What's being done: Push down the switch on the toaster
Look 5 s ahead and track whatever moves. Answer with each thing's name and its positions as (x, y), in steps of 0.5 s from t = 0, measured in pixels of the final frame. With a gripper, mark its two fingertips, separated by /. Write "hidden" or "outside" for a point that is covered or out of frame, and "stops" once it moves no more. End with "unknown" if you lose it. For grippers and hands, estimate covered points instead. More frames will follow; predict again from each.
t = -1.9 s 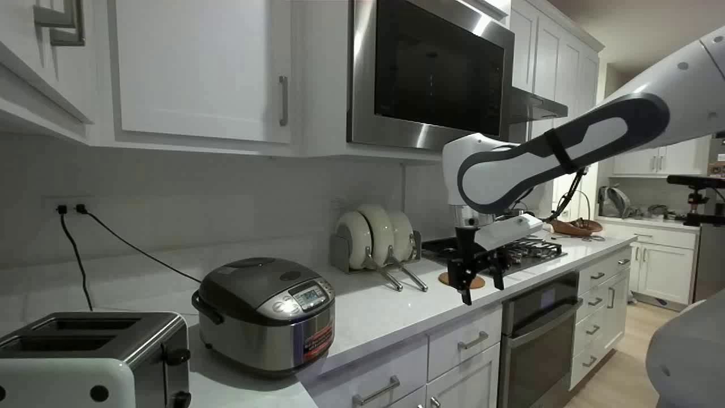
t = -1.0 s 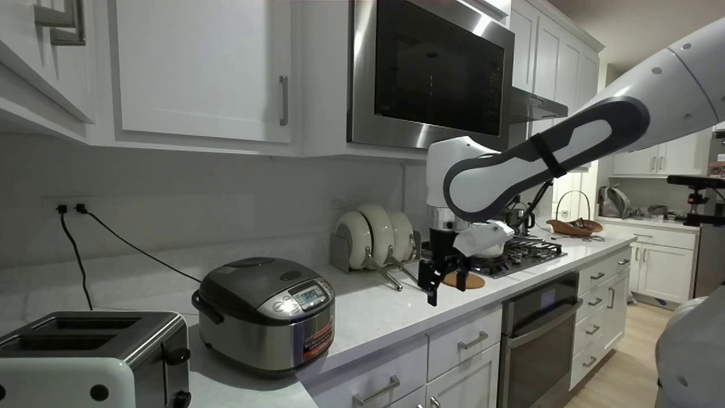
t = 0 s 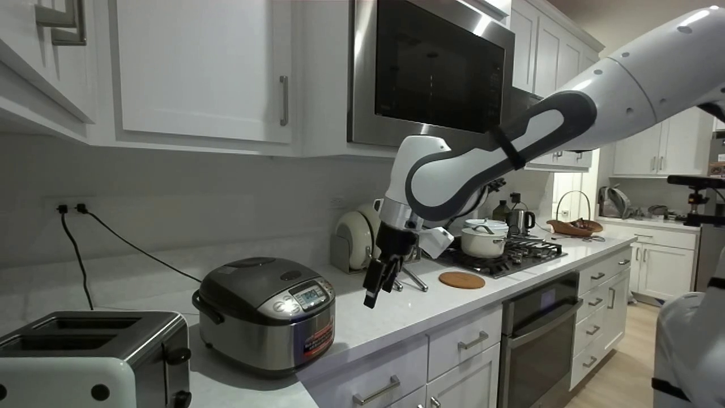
gripper: (384, 290)/(369, 305) (357, 284)/(344, 299) (324, 281)/(314, 295) (298, 277)/(289, 292) (275, 286)/(266, 303) (252, 304)/(245, 318) (229, 319)/(228, 321) (207, 326)/(207, 327) (189, 332)/(189, 332) (177, 339)/(177, 339) (179, 340)/(179, 341)

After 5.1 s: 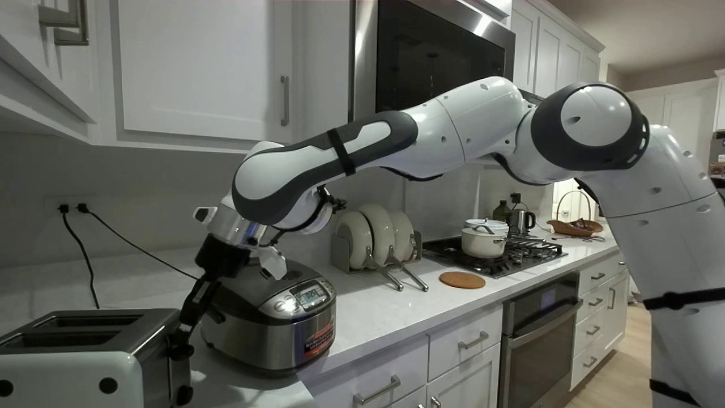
black toaster lever: (181, 351) (182, 356) (182, 361) (181, 372) (181, 382) (181, 387) stops
gripper: (179, 340)/(179, 341) (179, 341)/(179, 342) (180, 350)/(180, 350) (186, 362)/(186, 362) (195, 377)/(195, 377) (195, 382)/(194, 382) (192, 383)/(192, 383) (189, 385)/(188, 385) (188, 389)/(188, 389) (187, 390)/(187, 390) (193, 389)/(184, 395)

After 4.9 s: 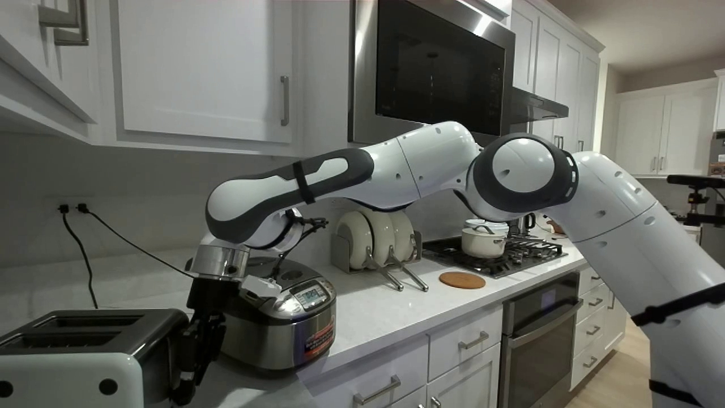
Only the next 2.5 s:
gripper: (191, 390)/(185, 394) (206, 383)/(185, 399) (216, 356)/(190, 373) (235, 315)/(212, 326) (257, 287)/(232, 299) (300, 273)/(275, 289)

